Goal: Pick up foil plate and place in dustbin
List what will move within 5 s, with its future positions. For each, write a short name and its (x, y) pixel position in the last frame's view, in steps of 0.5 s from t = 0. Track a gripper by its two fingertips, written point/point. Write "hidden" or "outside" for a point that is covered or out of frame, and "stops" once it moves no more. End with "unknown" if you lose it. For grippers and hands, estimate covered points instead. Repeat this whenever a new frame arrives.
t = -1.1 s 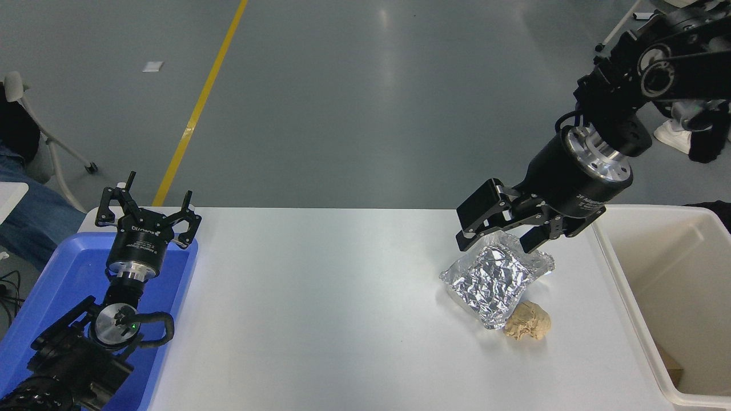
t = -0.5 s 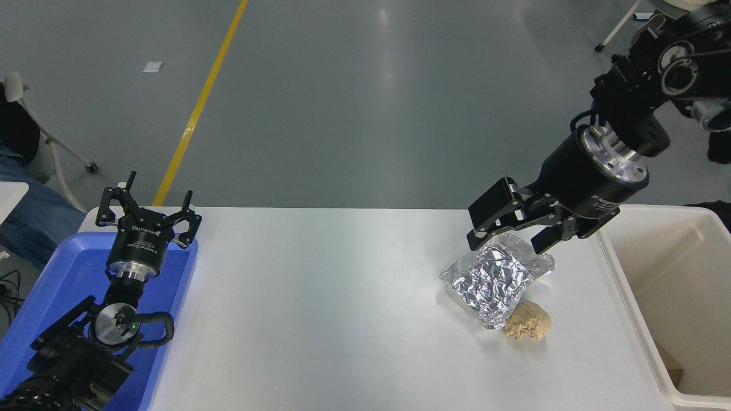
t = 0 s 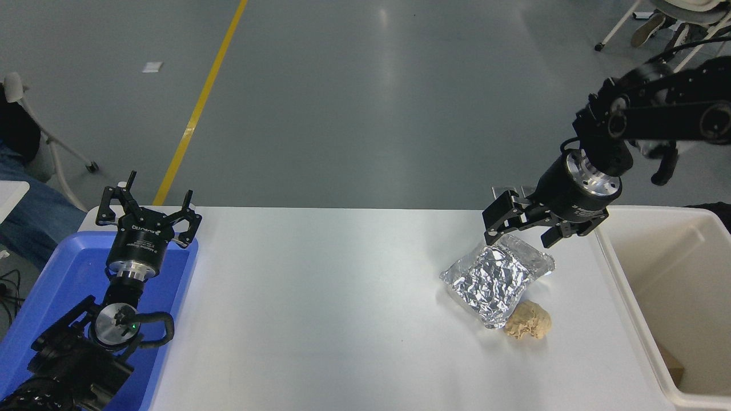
crumpled foil plate: (496, 276) (496, 276) (496, 276) (505, 279) (495, 260) (533, 172) (545, 118) (610, 132) (710, 206) (703, 261) (675, 307)
beige crumpled paper ball: (528, 321) (528, 321) (528, 321) (543, 327) (581, 336) (571, 342) stops
robot's right gripper: (495, 243)/(548, 245) (503, 264)/(549, 270) (523, 299)/(538, 302) (529, 295)/(529, 295) (526, 256)/(526, 256) (567, 175)/(567, 175) (580, 123)/(580, 123) (655, 138)/(655, 138) outside outside (696, 284)/outside

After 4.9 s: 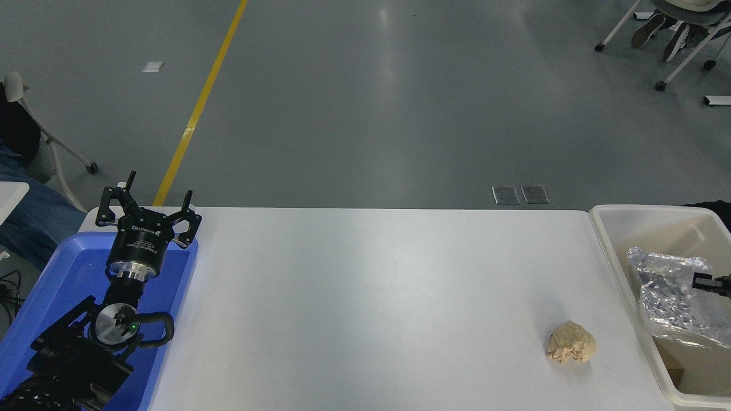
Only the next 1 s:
crumpled foil plate: (684, 298) (640, 344) (640, 345)
robot's right gripper: (698, 284)/outside (650, 238)/(705, 242) (503, 208)/(554, 209)

